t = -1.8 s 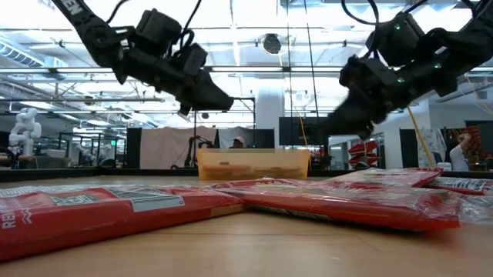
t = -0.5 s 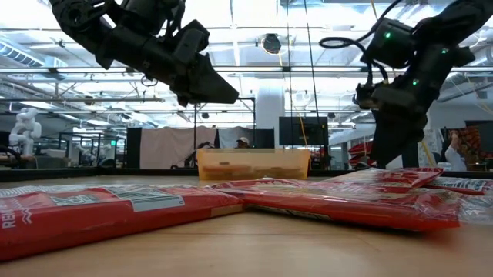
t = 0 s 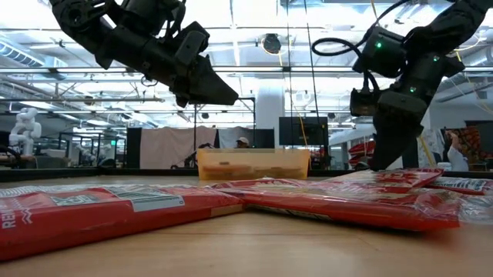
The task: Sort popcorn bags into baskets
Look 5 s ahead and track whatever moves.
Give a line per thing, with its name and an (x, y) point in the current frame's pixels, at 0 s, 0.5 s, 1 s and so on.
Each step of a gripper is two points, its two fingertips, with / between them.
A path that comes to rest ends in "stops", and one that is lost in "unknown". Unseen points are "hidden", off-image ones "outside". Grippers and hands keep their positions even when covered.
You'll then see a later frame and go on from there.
red popcorn bag: (381, 178) (371, 178) (345, 169) (336, 161) (325, 148) (287, 137) (243, 131) (247, 129) (262, 116) (275, 65) (268, 13)
robot's left gripper: (235, 102)/(237, 97) (235, 101)/(238, 96) (259, 129)/(266, 119) (298, 162)/(312, 145) (302, 145)/(302, 145) (264, 94)/(264, 94) (235, 107)/(235, 107) (238, 104)/(238, 104) (220, 97)/(222, 100) (209, 103)/(214, 103) (236, 49)/(239, 40)
robot's right gripper: (374, 167)/(375, 171) (355, 162)/(355, 162) (328, 143)/(328, 143) (314, 128)/(314, 128) (309, 112)/(309, 112) (303, 55)/(304, 63) (258, 80)/(261, 86) (257, 110)/(259, 112) (273, 98)/(273, 98) (285, 57)/(285, 58) (285, 4)/(285, 5)

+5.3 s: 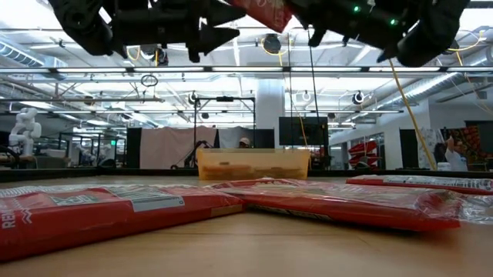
red popcorn bag: (266, 2) (250, 19) (226, 46) (214, 66) (216, 70) (235, 88) (253, 105) (270, 124) (274, 132) (275, 155) (276, 164)
robot's left gripper: (240, 31)/(245, 13) (242, 5)/(243, 3) (212, 53)/(212, 52) (201, 68)/(201, 67) (200, 68)/(200, 67) (193, 87)/(195, 80) (190, 96)/(193, 89) (199, 59)/(199, 50) (199, 57)/(200, 48) (199, 57)/(200, 48) (195, 73)/(196, 66)
robot's right gripper: outside outside/(265, 2) (272, 63)/(278, 73) (240, 46)/(243, 58) (233, 50)/(234, 53) (242, 68)/(242, 68) (263, 89)/(263, 89) (281, 111)/(281, 111) (285, 119)/(285, 120) (288, 121)/(293, 125) (272, 111)/(276, 117)

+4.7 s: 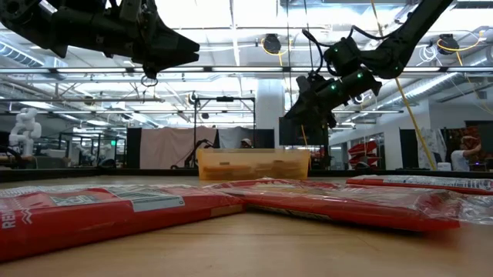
red popcorn bag: (100, 215) (100, 215) (105, 211) (109, 206) (118, 200) (134, 194) (149, 187) (180, 170) (211, 153) (225, 127) (235, 100)
red popcorn bag: (343, 203) (343, 203) (341, 202) (340, 201) (342, 200) (349, 198) (357, 196) stops
robot's left gripper: (199, 57)/(200, 48) (187, 86)/(186, 79) (142, 83)/(121, 49) (155, 142)/(114, 131) (186, 170)/(178, 184) (138, 154)/(132, 146) (90, 178)/(75, 179) (107, 198)/(98, 208) (170, 148)/(171, 148) (195, 79)/(195, 79) (202, 77)/(202, 77)
robot's right gripper: (286, 118)/(291, 123) (263, 104)/(265, 110) (259, 95)/(258, 100) (257, 91)/(256, 97) (258, 95)/(257, 100) (269, 118)/(269, 120) (267, 113)/(268, 115) (265, 108)/(265, 110) (258, 85)/(257, 88) (263, 86)/(264, 82) (267, 90)/(267, 67)

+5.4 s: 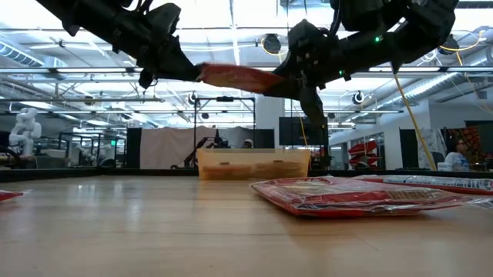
red popcorn bag: (243, 78) (242, 80) (250, 86) (252, 105) (245, 121) (229, 111) (213, 100) (217, 48) (225, 19) (239, 26) (245, 40)
robot's left gripper: (202, 79)/(202, 78) (191, 81)/(201, 77) (178, 84)/(188, 83) (217, 31)/(225, 23) (260, 81)/(262, 77) (258, 107)/(259, 107) (224, 87)/(224, 86) (216, 33)/(217, 32) outside outside (214, 44)/(215, 32)
robot's right gripper: (264, 94)/(264, 85) (265, 93)/(265, 92) (275, 102)/(275, 102) (281, 101)/(281, 101) (281, 126)/(281, 126) (282, 126)/(282, 126) (276, 117)/(278, 118) (257, 68)/(261, 77) (258, 15)/(259, 29) (258, 13)/(258, 17) (259, 53)/(259, 53)

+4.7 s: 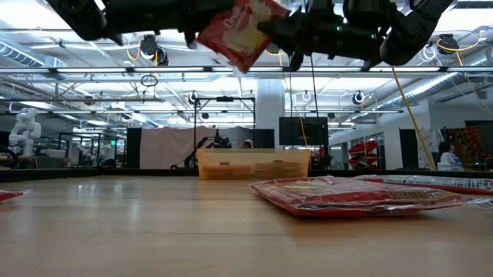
red popcorn bag: (244, 28) (246, 48) (248, 67) (250, 87) (243, 103) (236, 118) (229, 134) (223, 141) (218, 147) (224, 158) (227, 164)
robot's left gripper: (233, 7)/(233, 2) (216, 65)/(217, 50) (237, 90)/(239, 77) (238, 84)/(238, 83) (220, 93)/(221, 91) (222, 114)/(223, 112) (224, 128)/(225, 127) (217, 130)/(219, 129) (212, 132)/(218, 128) (212, 129)/(221, 123) (197, 137)/(203, 134)
robot's right gripper: (258, 30)/(258, 31) (260, 68)/(260, 68) (264, 85)/(264, 85) (262, 78)/(262, 80) (264, 91)/(266, 95) (264, 93)/(266, 97) (263, 90)/(265, 95) (262, 87)/(264, 91) (263, 89)/(265, 93) (265, 97)/(267, 101) (266, 98)/(268, 102)

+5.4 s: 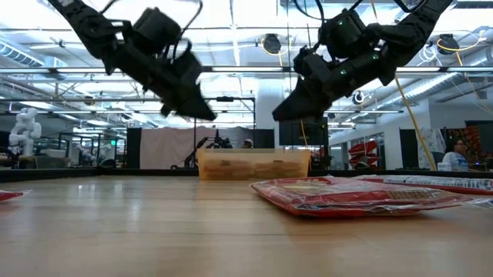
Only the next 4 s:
red popcorn bag: (357, 196) (357, 196) (357, 196) (343, 192) (317, 183) (285, 143) (277, 123) (273, 118) (273, 99)
robot's left gripper: (213, 120)/(216, 119) (232, 106)/(232, 102) (260, 132)/(261, 121) (281, 180)/(285, 180) (277, 180)/(277, 180) (266, 98)/(266, 98) (263, 77)/(263, 77) (261, 81)/(261, 82) (239, 82)/(244, 87)
robot's right gripper: (274, 114)/(275, 118) (297, 125)/(298, 135) (342, 139)/(341, 155) (350, 159)/(346, 169) (338, 154)/(332, 160) (298, 83)/(300, 96) (281, 64)/(284, 77) (275, 97)/(276, 100) (284, 89)/(284, 89)

